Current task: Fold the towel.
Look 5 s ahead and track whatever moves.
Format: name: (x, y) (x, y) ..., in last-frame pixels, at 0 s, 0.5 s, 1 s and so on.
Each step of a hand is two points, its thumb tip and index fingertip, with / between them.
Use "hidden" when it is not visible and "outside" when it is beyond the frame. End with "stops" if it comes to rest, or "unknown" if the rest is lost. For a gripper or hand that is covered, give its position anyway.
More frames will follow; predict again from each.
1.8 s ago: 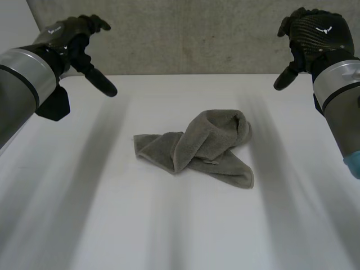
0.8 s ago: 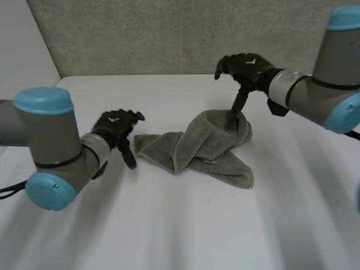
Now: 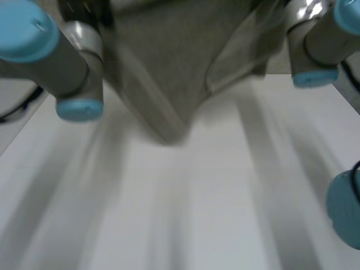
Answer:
gray towel: (181, 54) (179, 101) (176, 140) (170, 145) (171, 145) (174, 145) (174, 145) (174, 145) (177, 146) (181, 149) (186, 159)
left hand: (108, 25)/(107, 11) (105, 103)/(107, 86) (102, 169)/(107, 149) (100, 182)/(106, 159) (101, 178)/(106, 156) (100, 177)/(105, 155) (100, 178)/(105, 155) (99, 177)/(104, 155) (95, 176)/(100, 155) (95, 179)/(100, 157) (100, 186)/(107, 164)
right hand: (270, 11)/(260, 3) (259, 90)/(239, 68) (245, 151)/(218, 119) (225, 139)/(206, 113) (231, 133)/(215, 113) (253, 138)/(242, 112) (258, 146)/(247, 129) (270, 137)/(260, 115) (260, 136)/(251, 119) (270, 148)/(257, 134) (290, 169)/(273, 145)

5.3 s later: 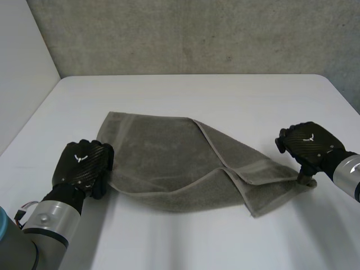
gray towel: (188, 165) (188, 165) (188, 165) (188, 163) (189, 163) (189, 161) (189, 161) (190, 162) (193, 162) stops
right hand: (302, 182)/(282, 151) (280, 207)/(253, 176) (275, 233)/(246, 199) (273, 206)/(250, 172) (276, 190)/(258, 160) (279, 176)/(266, 153) (278, 176)/(265, 156) (278, 177)/(264, 158) (282, 164)/(269, 146) (280, 162)/(270, 146) (284, 155)/(275, 142)

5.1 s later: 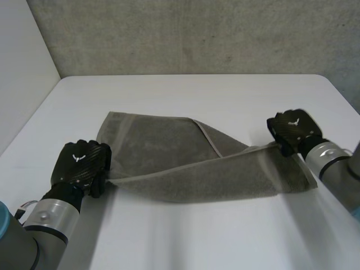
gray towel: (196, 161) (193, 162) (193, 162) (192, 161) (195, 155) (195, 151) (188, 158) (181, 166) (177, 168) (175, 169) (174, 169)
left hand: (102, 190)/(108, 169) (101, 189)/(107, 168) (101, 190)/(107, 169) (100, 189)/(107, 168) (100, 189)/(106, 168) (93, 181)/(100, 156) (100, 195)/(111, 164) (99, 221)/(117, 181) (76, 217)/(94, 169) (69, 219)/(90, 170) (71, 219)/(93, 170)
right hand: (285, 154)/(276, 141) (291, 190)/(268, 158) (274, 165)/(254, 130) (266, 177)/(250, 150) (274, 156)/(260, 135) (281, 130)/(267, 109) (279, 130)/(266, 108) (275, 142)/(262, 123) (272, 148)/(259, 129) (269, 152)/(257, 134) (267, 158)/(253, 138)

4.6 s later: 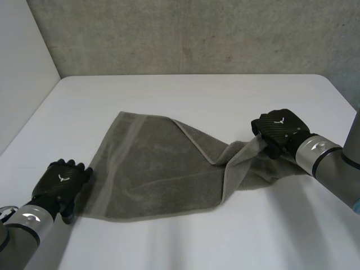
gray towel: (174, 169) (173, 169) (173, 169) (174, 168) (204, 137) (204, 135) (194, 143) (185, 150) (187, 144) (193, 131) (180, 110)
left hand: (69, 221)/(90, 172) (72, 218)/(93, 169) (79, 211)/(99, 165) (83, 201)/(101, 170) (49, 133)/(57, 106) (52, 128)/(57, 103) (66, 141)/(70, 120) (80, 154)/(83, 136) (74, 144)/(77, 125) (57, 123)/(59, 101) (25, 73)/(27, 45)
right hand: (269, 153)/(256, 135) (266, 159)/(252, 139) (265, 162)/(250, 142) (261, 164)/(247, 145) (295, 118)/(283, 97) (294, 121)/(282, 101) (281, 139)/(268, 121) (268, 157)/(255, 141) (281, 143)/(267, 126) (306, 104)/(295, 87) (354, 54)/(349, 39)

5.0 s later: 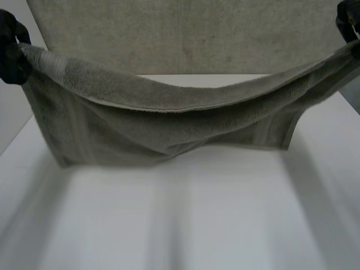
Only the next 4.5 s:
gray towel: (180, 110) (179, 62) (178, 70) (182, 133) (189, 141) (188, 137) (187, 135) (191, 135) (205, 137) (208, 138)
left hand: (25, 73)/(27, 45) outside outside (72, 137)/(74, 122) (72, 145)/(74, 126) (89, 141)/(86, 112) (95, 143)/(89, 106) (86, 153)/(79, 110) (86, 153)/(78, 107) (84, 150)/(76, 104)
right hand: (354, 54)/(349, 39) outside outside (293, 127)/(283, 115) (308, 124)/(300, 111) (286, 117)/(278, 92) (276, 128)/(267, 96) (290, 154)/(278, 127) (303, 128)/(295, 114) (249, 84)/(240, 69)

